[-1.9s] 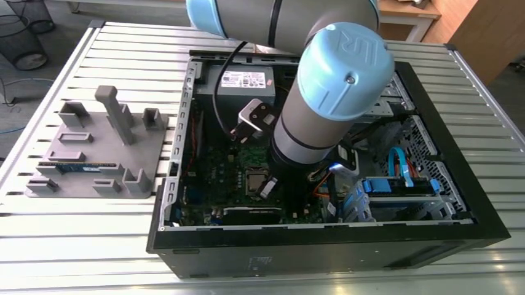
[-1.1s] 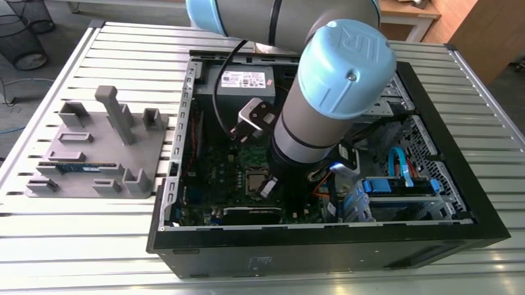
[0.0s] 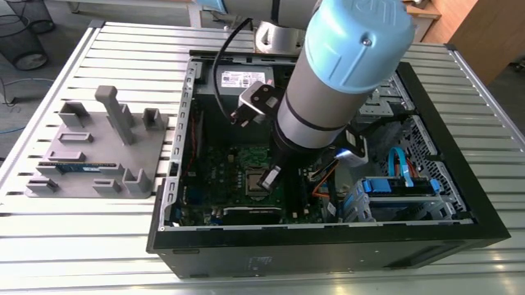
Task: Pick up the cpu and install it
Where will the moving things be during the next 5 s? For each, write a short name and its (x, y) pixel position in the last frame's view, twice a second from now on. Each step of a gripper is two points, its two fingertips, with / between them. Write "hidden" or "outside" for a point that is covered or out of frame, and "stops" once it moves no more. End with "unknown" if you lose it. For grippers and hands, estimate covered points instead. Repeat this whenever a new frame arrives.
gripper: (279, 180)/(278, 181) (280, 175)/(279, 175) (280, 173)/(280, 173) (280, 172)/(280, 173) (281, 169)/(281, 169) (281, 165)/(281, 165) (281, 161)/(281, 161) (281, 160)/(281, 160) stops

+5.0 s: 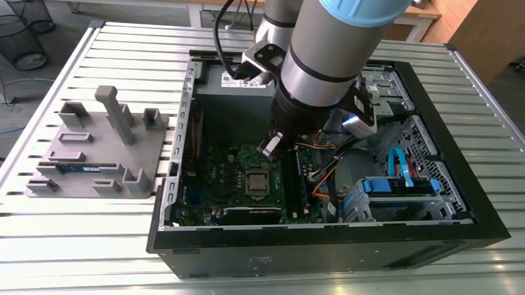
gripper: (281, 157)/(281, 157) (281, 156)/(281, 157) (280, 156)/(280, 156) (278, 157)/(277, 158) (277, 158)/(277, 158) (276, 161)/(276, 161) (276, 164)/(276, 164) (276, 167)/(276, 167) stops

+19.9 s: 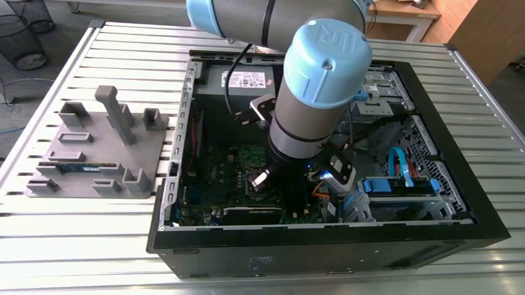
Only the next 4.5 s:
gripper: (280, 192)/(280, 192) (280, 192)/(279, 192) (279, 192)/(279, 192) (279, 191)/(279, 191) (280, 188)/(279, 188) (280, 186)/(280, 186) (281, 182)/(281, 182) (282, 181)/(281, 181) (281, 181)/(280, 181) (270, 180)/(270, 180)

